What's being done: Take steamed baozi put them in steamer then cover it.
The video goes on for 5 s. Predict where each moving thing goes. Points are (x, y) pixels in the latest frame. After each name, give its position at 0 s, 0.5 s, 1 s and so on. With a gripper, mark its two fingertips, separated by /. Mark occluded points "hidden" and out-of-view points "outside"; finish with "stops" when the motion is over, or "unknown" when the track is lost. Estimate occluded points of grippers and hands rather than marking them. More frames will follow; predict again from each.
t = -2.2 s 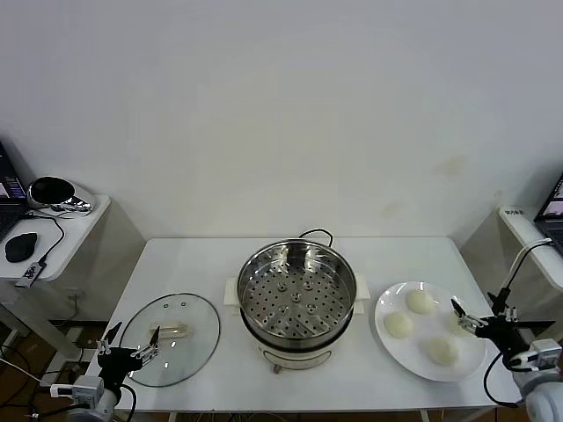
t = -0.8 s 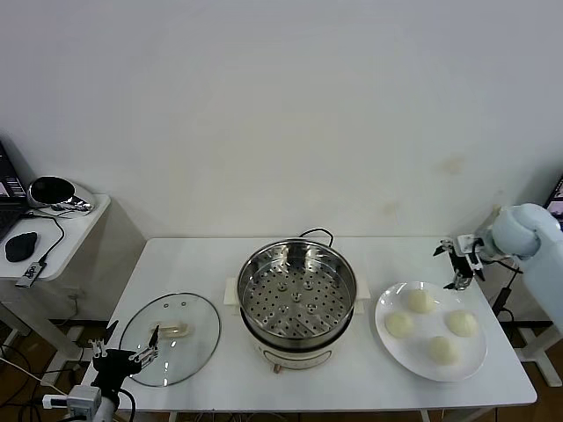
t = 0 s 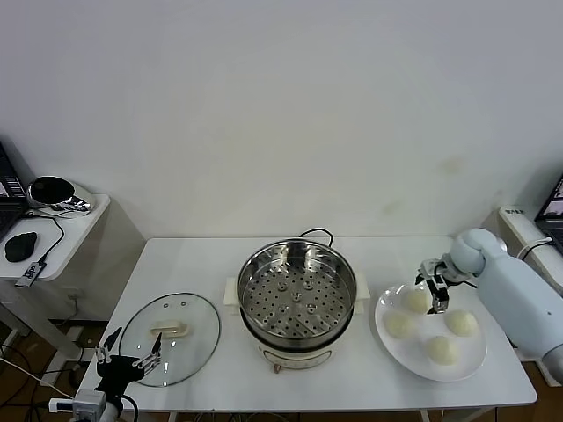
white baozi: (421, 301) (421, 301) (422, 290) (423, 279) (374, 238) (320, 230) (294, 244) (282, 258) (286, 263) (290, 267) (290, 267)
robot's left gripper: (122, 325)/(162, 330) (124, 326)/(163, 331) (125, 325)/(164, 331) (130, 322)/(169, 327) (122, 316)/(162, 322) (115, 319)/(157, 323) (111, 317)/(153, 321) (112, 316)/(154, 320) stops
robot's right gripper: (418, 286)/(428, 314) (417, 286)/(426, 313) (420, 286)/(425, 306) (413, 253)/(418, 273) (345, 214)/(356, 233) (293, 228)/(313, 240) (275, 248)/(297, 254) (272, 260)/(294, 264) (277, 264)/(299, 268) (273, 253)/(304, 262) (319, 228)/(343, 254)

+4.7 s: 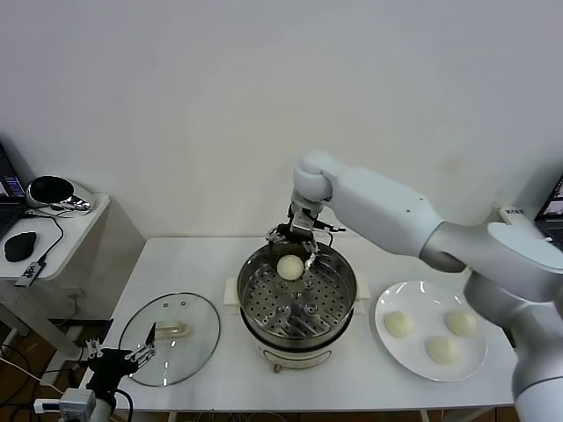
white baozi: (398, 324) (398, 324) (398, 324) (398, 324) (398, 324) (398, 324) (398, 320) (395, 301) (392, 281) (369, 264) (317, 265)
robot's left gripper: (115, 317)/(157, 321) (120, 318)/(161, 323) (124, 321)/(165, 326) (124, 324)/(164, 329) (125, 325)/(165, 331) (126, 327)/(166, 332) (126, 327)/(166, 332) (126, 326)/(165, 331) (118, 319)/(158, 323) (107, 318)/(149, 321) (97, 318)/(141, 318)
robot's right gripper: (279, 243)/(309, 257) (359, 231)/(375, 261) (413, 269)/(420, 302) (418, 298)/(424, 330) (404, 305)/(411, 336) (397, 308)/(405, 338) (395, 310)/(402, 337) (400, 308)/(405, 328) (402, 276)/(408, 297) (353, 252)/(360, 273) (304, 258)/(311, 278)

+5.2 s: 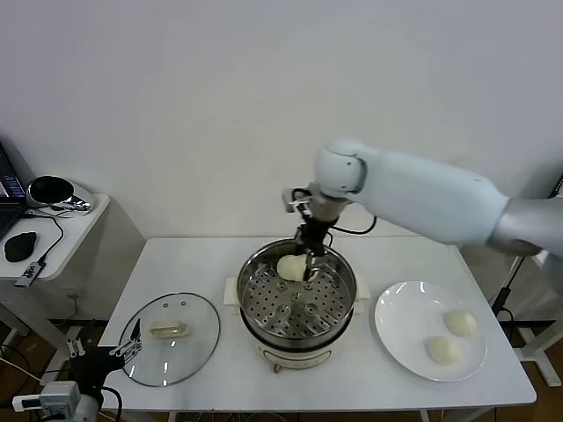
white baozi: (297, 268) (276, 281) (266, 288) (259, 293) stops
robot's left gripper: (96, 317)/(141, 316) (100, 314)/(144, 313) (102, 312)/(146, 311) (104, 311)/(148, 310) (112, 311)/(156, 311) (113, 319)/(156, 319) (111, 325)/(154, 325) (111, 328)/(154, 328) stops
robot's right gripper: (291, 263)/(299, 283) (270, 276)/(277, 295) (257, 284)/(264, 303) (262, 267)/(274, 295) (337, 233)/(351, 265) (412, 255)/(425, 289) (433, 290)/(446, 324) (442, 317)/(456, 350) (443, 330)/(457, 364) (442, 334)/(455, 368) (443, 338)/(453, 368)

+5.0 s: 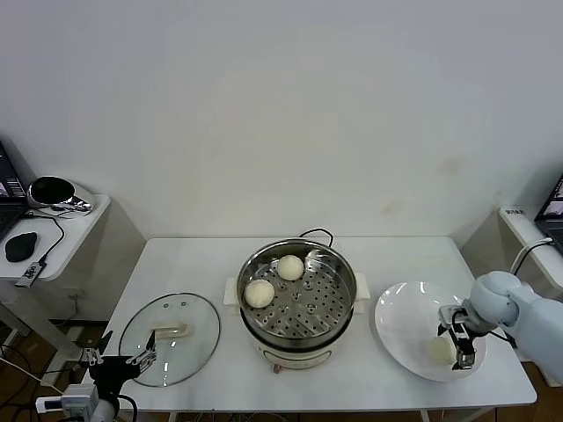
white baozi: (442, 350) (444, 347) (418, 314) (371, 268) (324, 272) (302, 295) (296, 313) (295, 318) stops
robot's left gripper: (113, 328)/(156, 328) (114, 328)/(156, 328) (114, 325)/(156, 325) (110, 328)/(153, 327) (103, 328)/(146, 326) (102, 325)/(146, 323) (103, 327)/(146, 324) (101, 325)/(145, 322) (103, 323)/(146, 320) (107, 323)/(150, 321) (114, 327)/(156, 326)
robot's right gripper: (443, 338)/(453, 368) (444, 337)/(452, 359) (422, 291)/(429, 313) (357, 251)/(371, 271) (307, 268)/(330, 279) (289, 296)/(314, 298) (284, 315)/(308, 313) (283, 320)/(309, 319) (282, 304)/(319, 307) (330, 265)/(361, 288) (406, 257)/(422, 289)

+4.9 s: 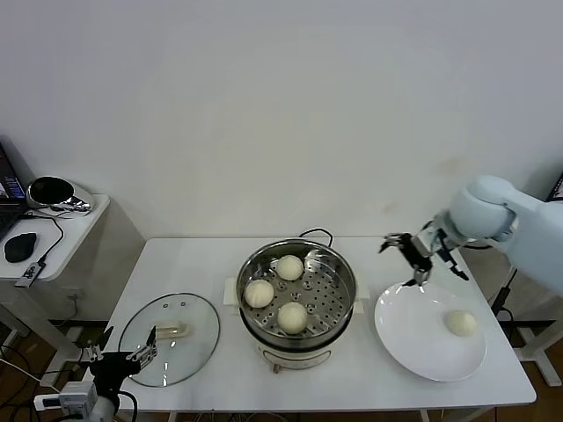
white baozi: (461, 323) (461, 323) (461, 323) (461, 323) (461, 323) (462, 317) (463, 312) (464, 307) (423, 274) (350, 249) (313, 259)
robot's left gripper: (114, 325)/(156, 324) (112, 333)/(154, 332) (112, 337)/(154, 337) (111, 339)/(154, 340) (112, 339)/(154, 339) (112, 340)/(154, 340) (114, 339)/(155, 339) (115, 333)/(157, 334) (113, 322)/(155, 323) (109, 314)/(152, 315) (111, 313)/(154, 313)
robot's right gripper: (394, 254)/(412, 286) (435, 268)/(447, 300) (451, 295)/(464, 326) (456, 304)/(471, 334) (456, 306)/(471, 336) (454, 307)/(467, 336) (459, 308)/(469, 331) (460, 295)/(468, 315) (412, 260)/(418, 281) (344, 240)/(350, 261) (311, 251)/(318, 270)

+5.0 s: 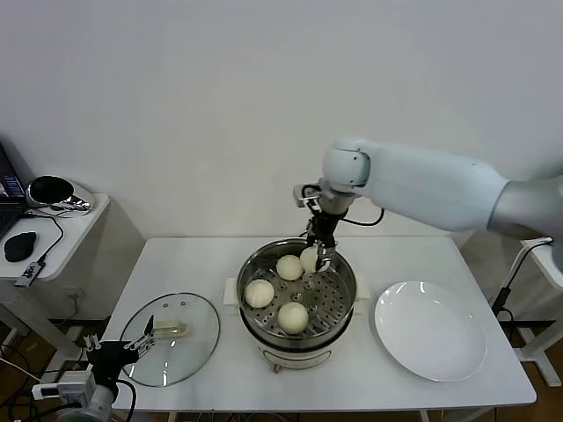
white baozi: (313, 259) (316, 270) (321, 278) (323, 283) stops
robot's left gripper: (111, 313)/(154, 313) (114, 312)/(156, 311) (115, 311)/(157, 310) (117, 311)/(159, 310) (119, 313)/(160, 312) (130, 315)/(169, 314) (127, 311)/(167, 310) (126, 307)/(166, 308) (114, 302)/(151, 316) (141, 312)/(165, 330) (149, 319)/(165, 338)
robot's right gripper: (311, 251)/(318, 270) (314, 263)/(322, 281) (320, 271)/(328, 289) (320, 264)/(331, 292) (333, 242)/(338, 273) (372, 201)/(360, 232) (411, 188)/(383, 208) (452, 239)/(420, 241) (461, 271)/(430, 266) (460, 278)/(428, 273) (459, 283)/(427, 277)

